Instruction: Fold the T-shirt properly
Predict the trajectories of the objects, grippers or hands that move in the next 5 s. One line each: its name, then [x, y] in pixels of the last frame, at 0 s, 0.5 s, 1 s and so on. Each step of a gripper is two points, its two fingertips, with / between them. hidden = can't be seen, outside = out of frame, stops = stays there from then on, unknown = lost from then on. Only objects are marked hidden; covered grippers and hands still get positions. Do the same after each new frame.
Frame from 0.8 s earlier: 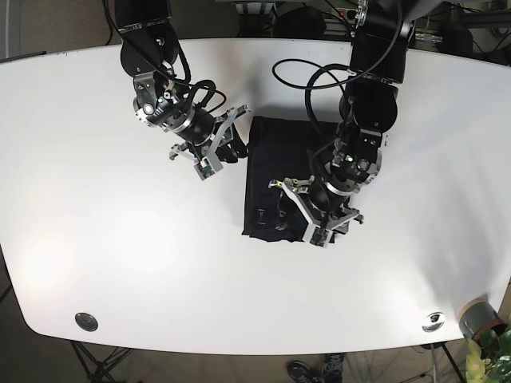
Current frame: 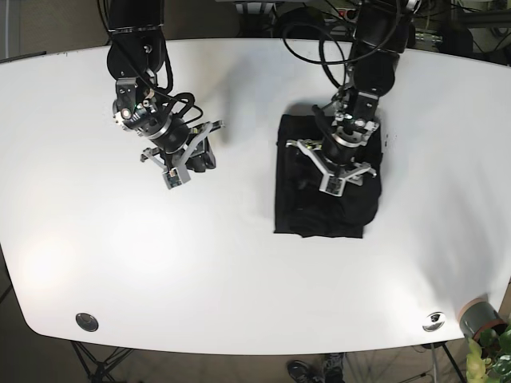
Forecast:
folded black T-shirt: [328, 176] [427, 165] [477, 153] [506, 145] stops
robot's left gripper: [334, 192]/[309, 183] [432, 171]/[410, 162] [502, 152]/[481, 145] [507, 189]/[486, 181] [446, 192]/[425, 189] [390, 126]/[370, 125] [375, 45]/[355, 44] outside outside [344, 3]/[329, 4] [340, 21]/[325, 21]
robot's right gripper: [216, 166]/[208, 169] [212, 177]/[203, 179] [211, 178]/[203, 181] [202, 178]/[193, 182] [156, 179]/[147, 181] [144, 130]/[135, 131] [140, 63]/[132, 64] outside outside [190, 1]/[184, 2] [180, 19]/[174, 20]

